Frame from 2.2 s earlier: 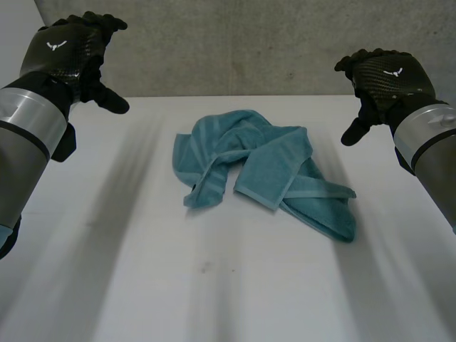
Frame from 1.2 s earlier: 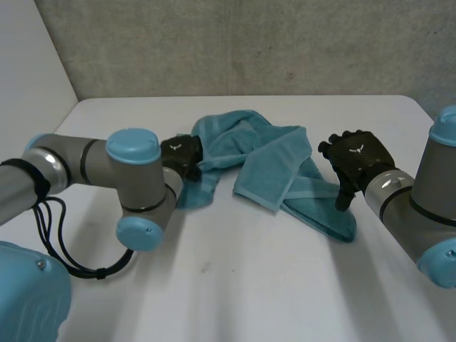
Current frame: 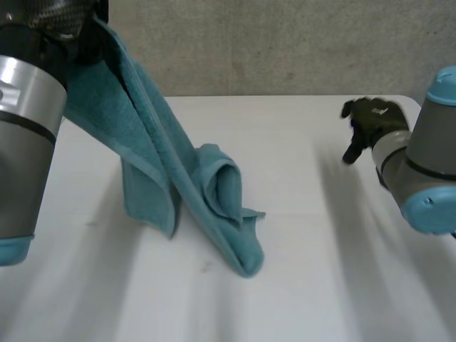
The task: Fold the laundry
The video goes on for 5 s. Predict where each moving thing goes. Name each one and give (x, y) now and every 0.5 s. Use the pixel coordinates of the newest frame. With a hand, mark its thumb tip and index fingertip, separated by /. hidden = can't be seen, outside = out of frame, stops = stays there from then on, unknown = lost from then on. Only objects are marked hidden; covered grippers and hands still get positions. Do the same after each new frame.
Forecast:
teal towel: (155, 150) (137, 141) (135, 145) (192, 171) (232, 193) (235, 201) (239, 209) (231, 202) (224, 197) stops
left robot hand: (93, 58)/(101, 25) (75, 11)/(89, 0) (53, 22)/(68, 6) (39, 82)/(50, 62) (47, 129)/(55, 108) (68, 144)/(75, 125) (89, 159)/(95, 141) (80, 142)/(86, 123) (72, 128)/(78, 109) stops
right robot hand: (347, 160)/(343, 115) (301, 216)/(279, 158) (275, 220)/(263, 184) (351, 180)/(336, 157) (398, 169)/(379, 141) (388, 177)/(370, 141) (377, 185)/(361, 141) (352, 232)/(335, 191) (332, 267)/(315, 229) (334, 260)/(322, 226) (339, 267)/(323, 229)

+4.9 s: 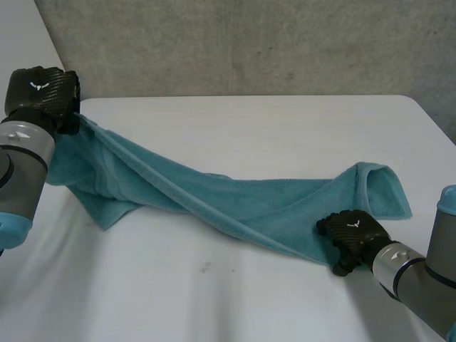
left robot hand: (72, 130)/(77, 111) (72, 131)/(77, 112) (72, 131)/(78, 112) (73, 135)/(79, 116) (74, 138)/(80, 120) stops
right robot hand: (338, 271)/(321, 231) (344, 253)/(329, 223) (351, 236)/(336, 216) (363, 254)/(345, 223) (375, 271)/(354, 231) (375, 273)/(355, 232) (375, 270)/(356, 228) (379, 253)/(364, 219) (383, 249)/(368, 227) (369, 271)/(350, 235) (367, 268)/(350, 233)

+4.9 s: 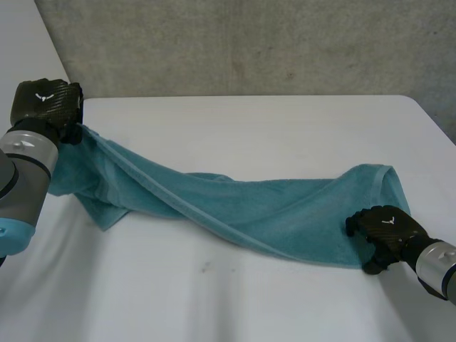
teal towel: (229, 204) (229, 201) (227, 194) (225, 170) (231, 123) (237, 77) (236, 108) (235, 139) (234, 170) (232, 104) (233, 108)
left robot hand: (75, 140)/(81, 121) (74, 139)/(80, 121) (74, 140)/(80, 122) (74, 133)/(80, 114) (74, 109)/(78, 88) (73, 85)/(76, 63) (58, 112)/(63, 89) (44, 139)/(51, 116) (30, 165)/(38, 143) (35, 65)/(42, 43) (70, 101)/(77, 82)
right robot hand: (367, 269)/(350, 233) (369, 262)/(354, 227) (381, 237)/(367, 208) (394, 196)/(382, 172) (395, 156)/(383, 131) (395, 116)/(384, 89) (411, 138)/(399, 113) (426, 160)/(413, 137) (442, 182)/(427, 160) (452, 60)/(438, 46) (416, 100)/(403, 83)

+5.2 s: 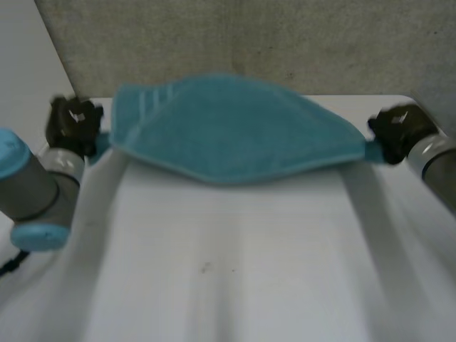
teal towel: (234, 128) (246, 192) (254, 195) (255, 183) (253, 181) (253, 181) (254, 181) (255, 181) (256, 182) (277, 185) (326, 192)
left robot hand: (91, 152)/(98, 134) (73, 238)/(85, 217) (90, 198)/(101, 180) (123, 144)/(137, 107) (129, 159)/(142, 97) (124, 196)/(127, 129) (123, 199)/(126, 132) (124, 201)/(127, 135) stops
right robot hand: (390, 159)/(377, 139) (423, 234)/(403, 213) (422, 206)/(405, 186) (403, 162)/(392, 127) (408, 176)/(395, 131) (414, 215)/(400, 189) (419, 213)/(408, 202) (419, 214)/(408, 198) (418, 215)/(408, 194) (418, 215)/(408, 191) outside

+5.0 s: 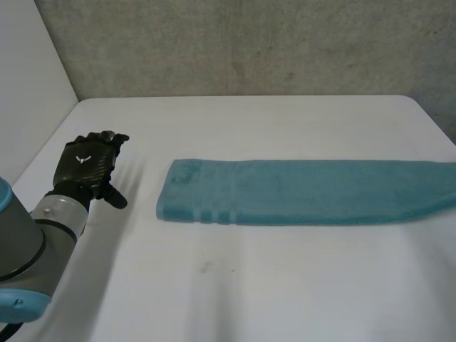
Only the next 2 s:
teal towel: (326, 192) (255, 187) (252, 191) (252, 191) (234, 186)
left robot hand: (124, 204)/(127, 138) (111, 185)/(112, 115) (180, 177)/(192, 110) (184, 197)/(198, 133) (146, 191)/(154, 123)
right robot hand: outside (224, 175)/(194, 143) (325, 203)/(307, 148) (341, 214)/(332, 192) (256, 194)/(240, 168)

